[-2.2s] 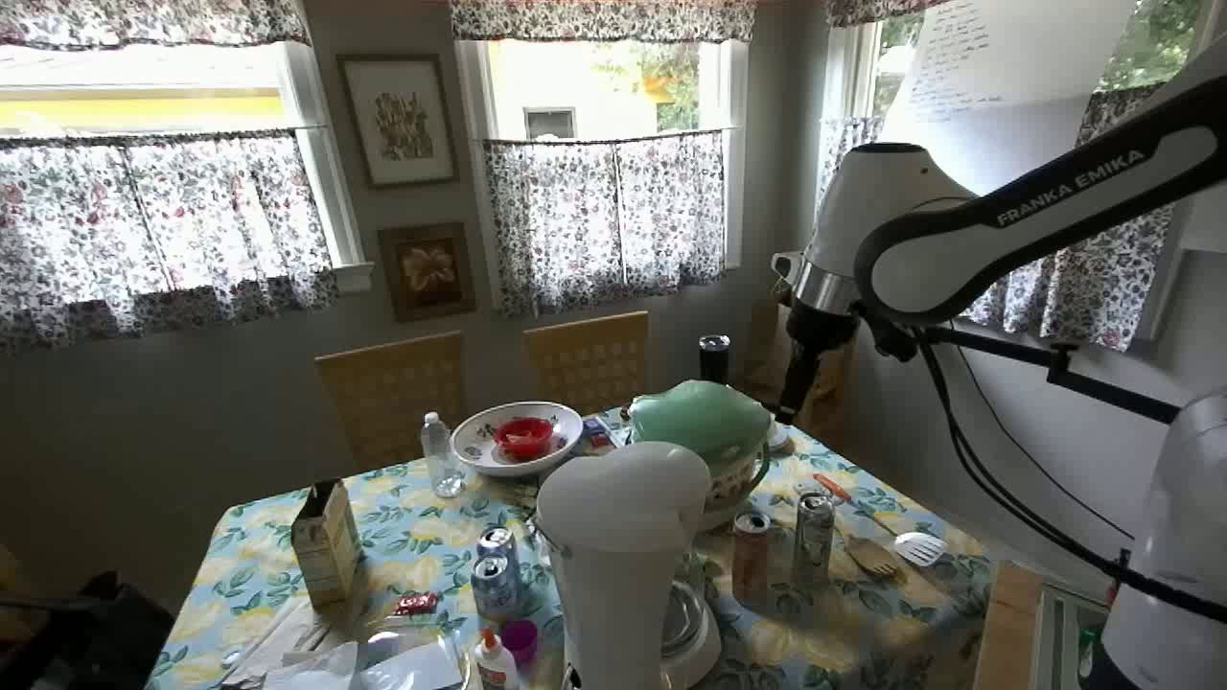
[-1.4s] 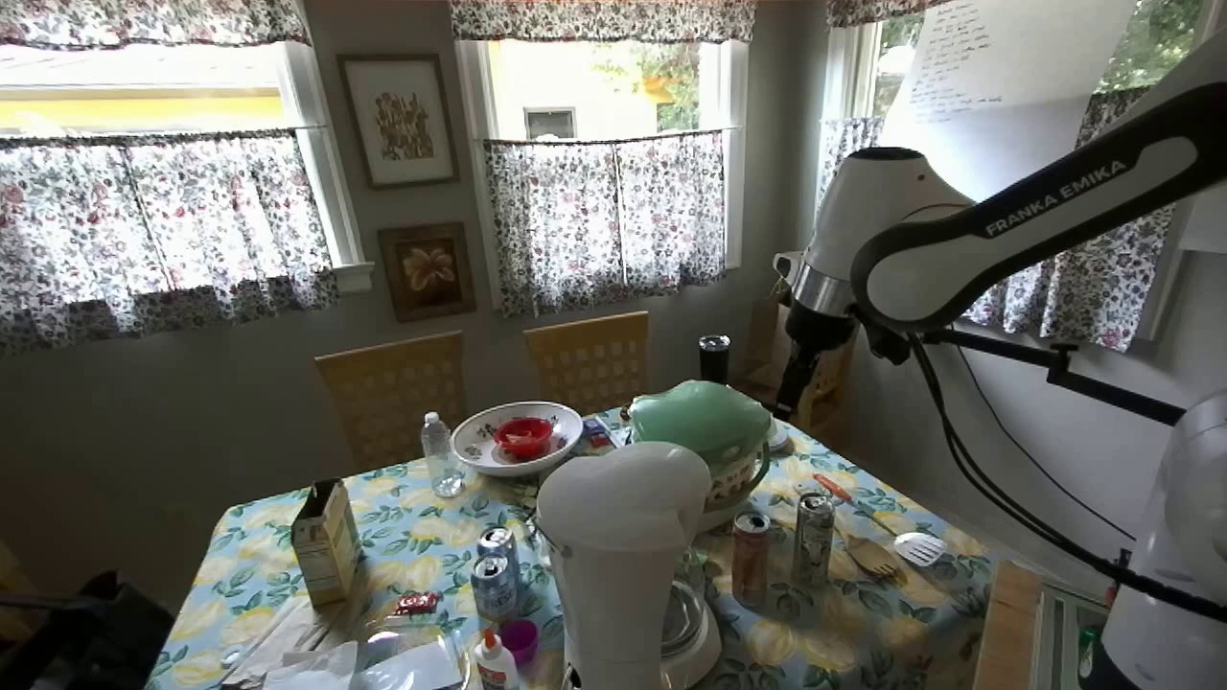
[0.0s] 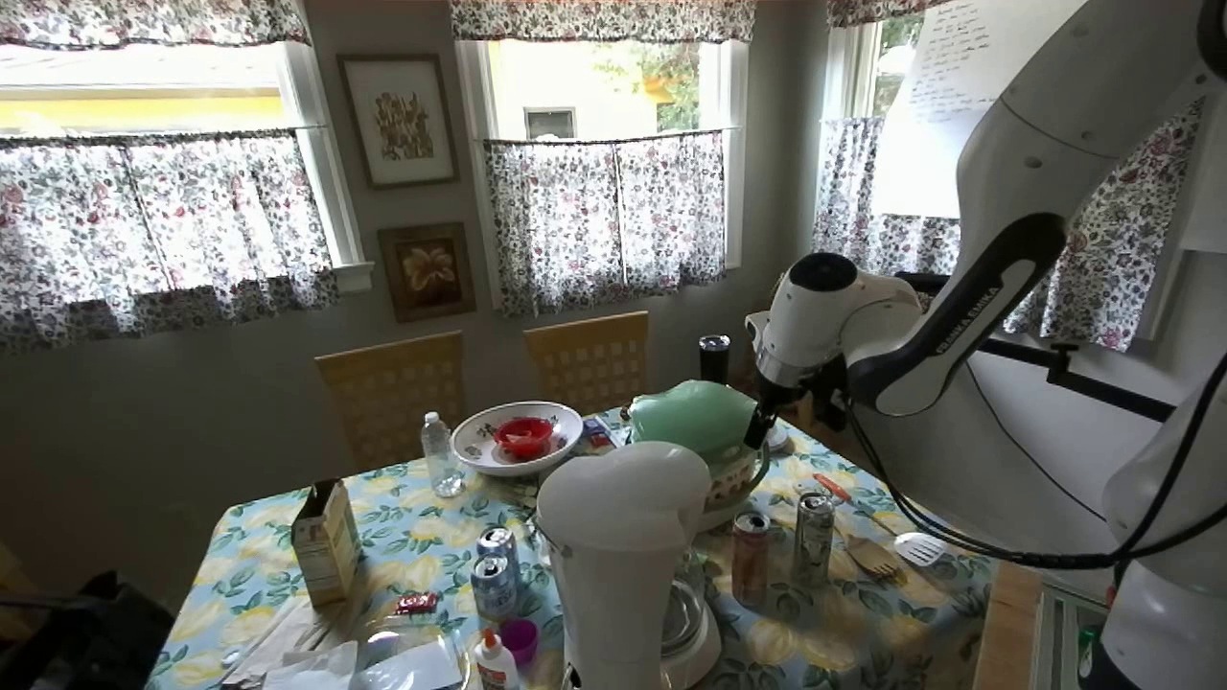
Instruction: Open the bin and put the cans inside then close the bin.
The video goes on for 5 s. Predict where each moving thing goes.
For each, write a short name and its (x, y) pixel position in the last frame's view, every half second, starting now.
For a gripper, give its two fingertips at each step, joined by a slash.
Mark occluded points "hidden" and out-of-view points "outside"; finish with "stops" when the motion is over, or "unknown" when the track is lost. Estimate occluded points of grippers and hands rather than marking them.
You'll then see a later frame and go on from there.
green bin lid: (698, 420) (698, 420) (698, 420) (698, 420) (696, 419) (693, 416) (689, 411) (686, 406) (684, 397) (683, 385) (680, 371)
gripper: (770, 407)/(752, 445) (757, 415)/(739, 453) (748, 428)/(731, 467) (742, 432)/(722, 471) (736, 430)/(714, 468) (734, 429)/(711, 466) (729, 424)/(703, 460) (723, 409)/(696, 444) (719, 387)/(692, 422) (719, 362)/(691, 395) (716, 341)/(687, 373)

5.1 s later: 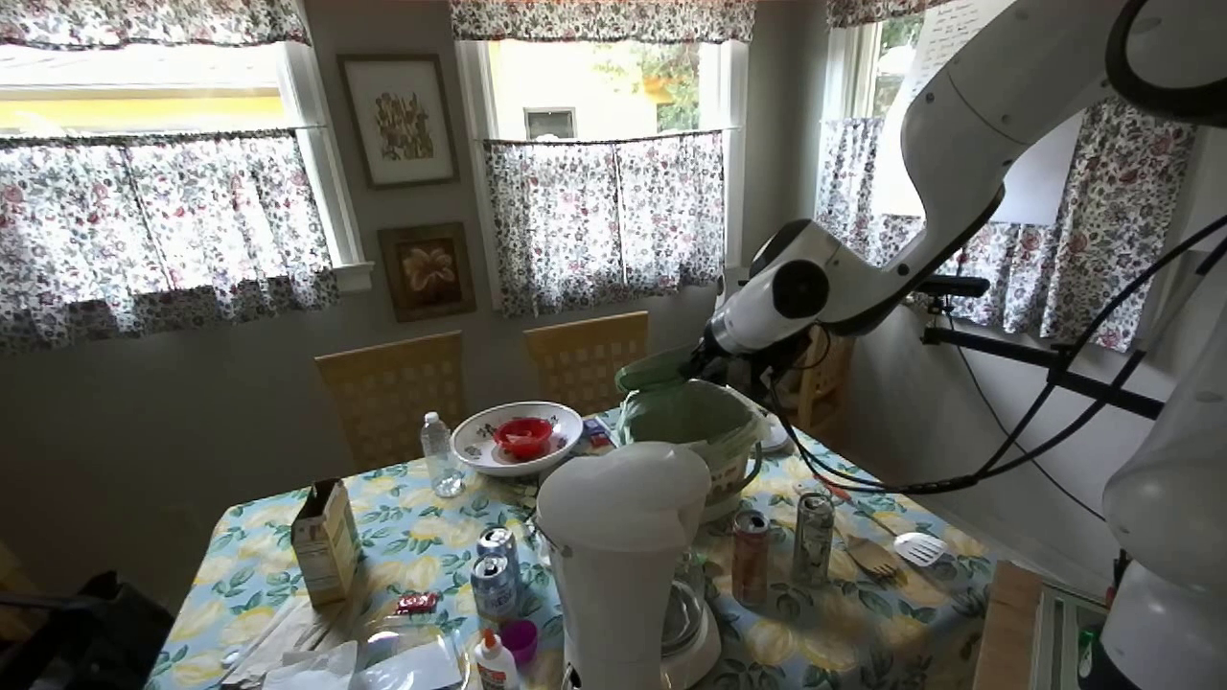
green bin lid: (679, 368) (675, 357) (670, 350) stops
gripper: (713, 336)/(684, 368) (710, 312)/(680, 343) (706, 296)/(676, 326) (699, 288)/(670, 319) (696, 284)/(667, 313) (693, 280)/(663, 309) (690, 274)/(660, 303) (699, 284)/(665, 310) (710, 314)/(675, 338) (722, 373)/(687, 396) (756, 401)/(724, 421)

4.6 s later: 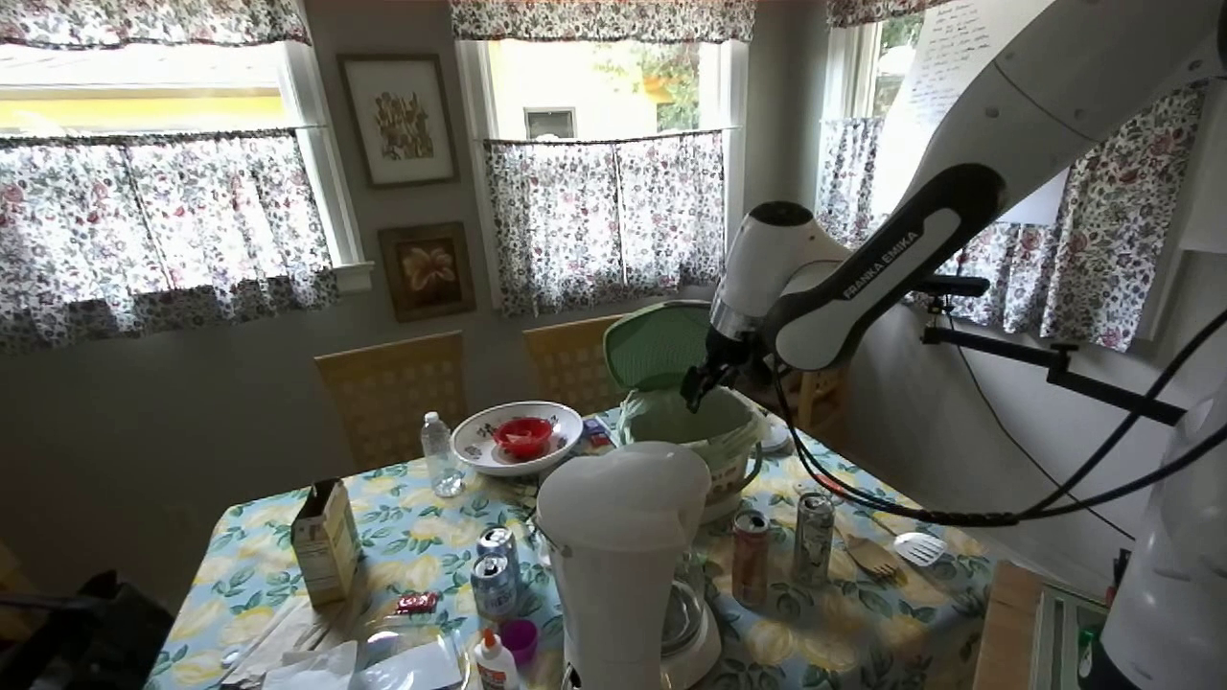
pinkish-orange can: (750, 558) (750, 558) (750, 558) (750, 558) (750, 558) (750, 558) (750, 558) (750, 558) (750, 558) (740, 541) (727, 495)
gripper: (727, 386)/(692, 408) (763, 398)/(732, 418) (778, 414)/(753, 436) (780, 443)/(763, 469) (767, 465)/(757, 495) (759, 484)/(750, 516) (754, 497)/(748, 532) (752, 503)/(747, 538) (750, 510)/(747, 533) (743, 499)/(739, 521) (730, 446)/(724, 467)

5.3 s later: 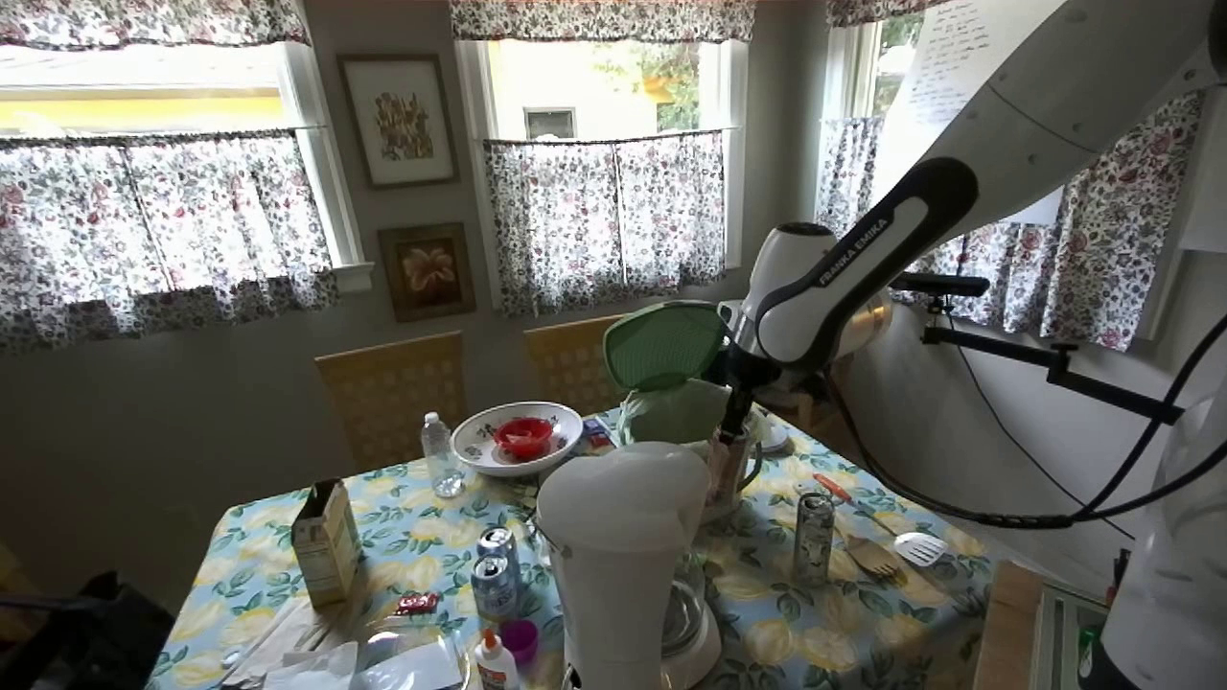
pinkish-orange can: (723, 466) (728, 443) (726, 424) (714, 409) (703, 395) (685, 406) (664, 425) (654, 434) stops
gripper: (733, 421)/(726, 440) (740, 399)/(730, 417) (740, 363)/(729, 379) (736, 338)/(722, 353) (721, 348)/(706, 363) (705, 361)/(690, 376) (698, 369)/(679, 388) (707, 362)/(682, 385) (740, 371)/(715, 393) (777, 406)/(755, 431) (808, 440)/(792, 469)

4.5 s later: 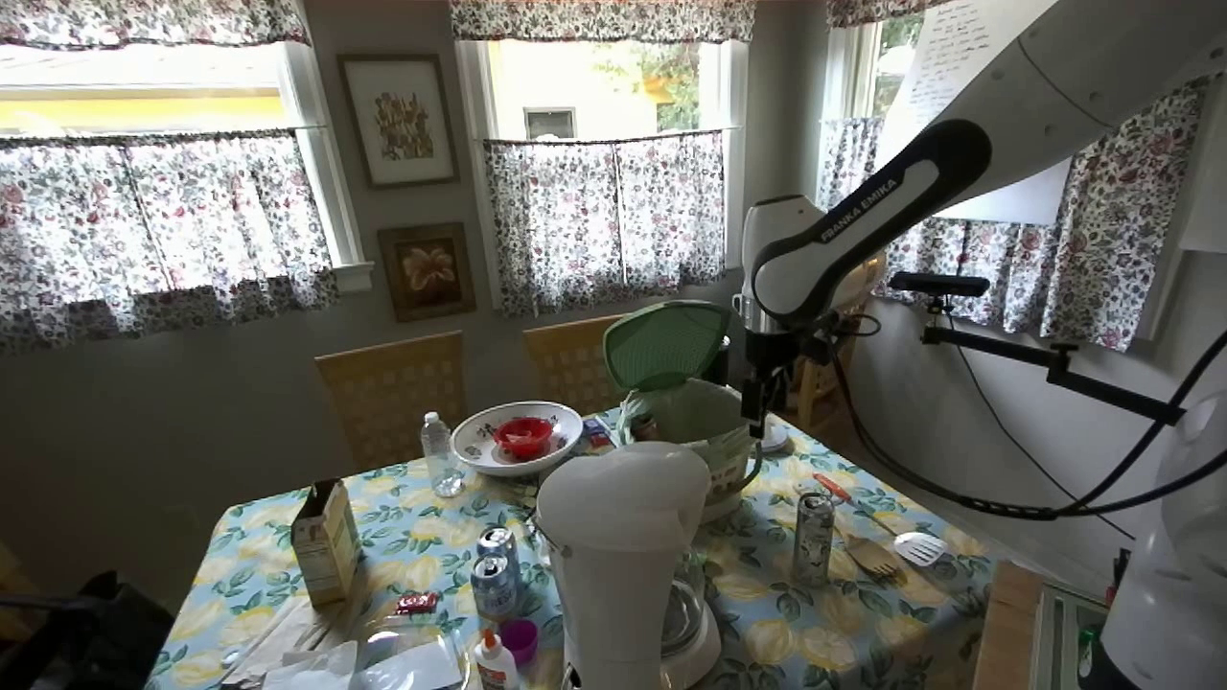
tall silver can: (813, 539) (813, 539) (813, 539) (813, 539) (813, 539) (813, 539) (806, 531) (787, 495) (768, 439) (757, 398) (744, 388)
gripper: (779, 409)/(758, 434) (810, 442)/(794, 471) (827, 461)/(820, 492) (823, 468)/(821, 502) (815, 478)/(815, 514) (815, 487)/(815, 517) (814, 491)/(814, 515) (793, 453)/(792, 476) (781, 395)/(777, 416) (768, 348)/(761, 368) (756, 339)/(747, 358)

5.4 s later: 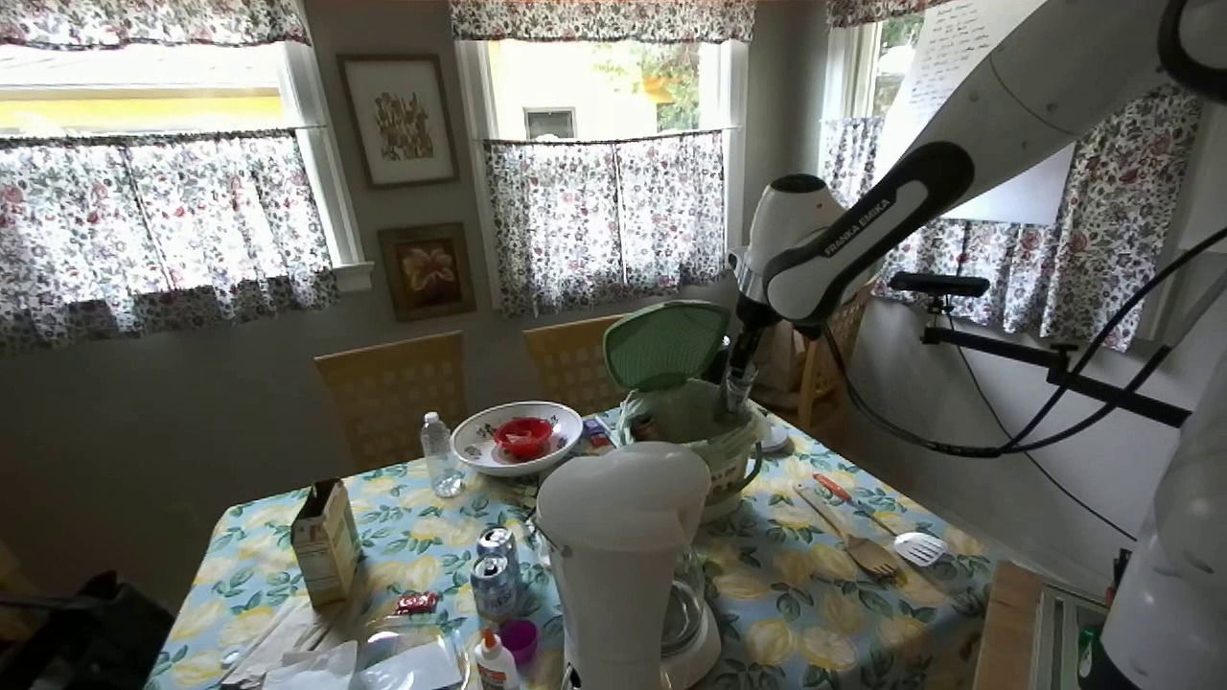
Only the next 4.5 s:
tall silver can: (732, 397) (699, 430) stops
gripper: (747, 355)/(738, 374) (741, 361)/(728, 386) (740, 355)/(722, 382) (739, 328)/(715, 353) (741, 289)/(714, 310) (736, 276)/(705, 293) (725, 284)/(692, 295) (715, 282)/(682, 290) (710, 289)/(677, 297) (708, 301)/(675, 307)

